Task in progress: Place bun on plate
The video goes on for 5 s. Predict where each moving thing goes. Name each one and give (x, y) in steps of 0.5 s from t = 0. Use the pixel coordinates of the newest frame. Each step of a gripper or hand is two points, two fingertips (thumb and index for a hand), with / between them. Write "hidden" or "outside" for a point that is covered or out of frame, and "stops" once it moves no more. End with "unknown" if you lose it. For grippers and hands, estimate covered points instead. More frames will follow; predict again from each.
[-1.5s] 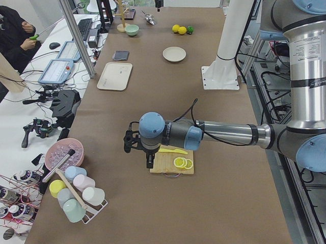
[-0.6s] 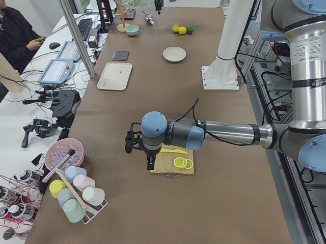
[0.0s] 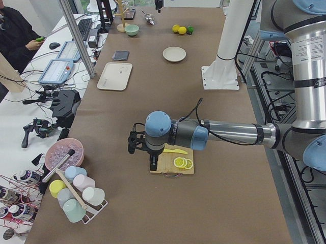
round cream plate: (174, 54) (174, 54) (174, 54) (174, 54) (174, 54) (174, 54) (174, 54) (172, 57) (170, 60) (168, 63) (166, 68)
human hand on the right: (40, 40)/(43, 42) (39, 40)/(42, 42) (38, 39)/(41, 41) (39, 39)/(42, 41) (47, 41)/(49, 44) (52, 43)/(55, 45) (53, 41)/(57, 44) (57, 33)/(62, 36) (61, 26)/(66, 28) (62, 21)/(67, 24) (49, 34)/(52, 36)
human hand on the left: outside outside outside (36, 36)/(39, 39) (46, 39)/(49, 42) (52, 42)/(56, 45) (51, 42)/(56, 44) outside outside outside outside
robot's left gripper: (153, 167)/(154, 149) (148, 167)/(150, 149) (146, 164)/(148, 146) (146, 164)/(148, 146) (146, 165)/(149, 147) (147, 165)/(149, 148) (146, 164)/(148, 146) (145, 162)/(147, 144) (147, 160)/(147, 143) (152, 148)/(150, 133) (162, 140)/(160, 127)
robot's right gripper: (159, 12)/(157, 9) (160, 11)/(157, 9) (160, 11)/(157, 9) (160, 15)/(158, 13) (161, 36)/(161, 33) (169, 46)/(168, 44) (172, 50)/(171, 47) (173, 48)/(173, 48) (172, 50)/(171, 50) (167, 57)/(167, 57) (164, 63)/(164, 63)

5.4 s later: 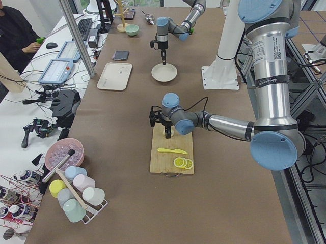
small pale bun: (168, 132) (168, 132) (165, 124) (161, 115) (158, 106) (160, 87) (163, 76) (164, 76) hidden hidden hidden
robot's left gripper: (167, 138)/(166, 126) (168, 137)/(168, 127) (168, 136)/(168, 129) (166, 130)/(166, 125) (159, 110)/(159, 106) (161, 85)/(160, 81) (163, 76)/(162, 72) (164, 77)/(163, 73) (163, 77)/(161, 70) (147, 93)/(147, 83) (124, 136)/(130, 124)
robot's right gripper: (164, 64)/(164, 64) (163, 66)/(163, 65) (164, 67)/(164, 66) (163, 65)/(163, 62) (159, 55)/(160, 52) (156, 42)/(156, 39) (158, 34)/(157, 31) (159, 33)/(158, 30) (159, 32)/(158, 30) (156, 27)/(155, 24) (156, 23)/(155, 21)

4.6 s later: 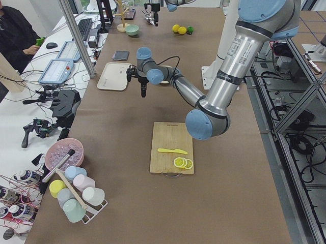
robot's left gripper: (144, 96)/(145, 86) (123, 142)/(130, 128) (125, 167)/(132, 151) (125, 169)/(132, 153) (125, 168)/(131, 152) (124, 166)/(131, 150) (122, 159)/(129, 143) (126, 157)/(133, 141) (128, 159)/(135, 143) (128, 160)/(135, 144) (130, 158)/(136, 142)
robot's right gripper: (156, 26)/(155, 24) (156, 22)/(155, 20) (157, 18)/(156, 15) (157, 14)/(155, 11) (157, 12)/(155, 8) (157, 11)/(155, 8) stops

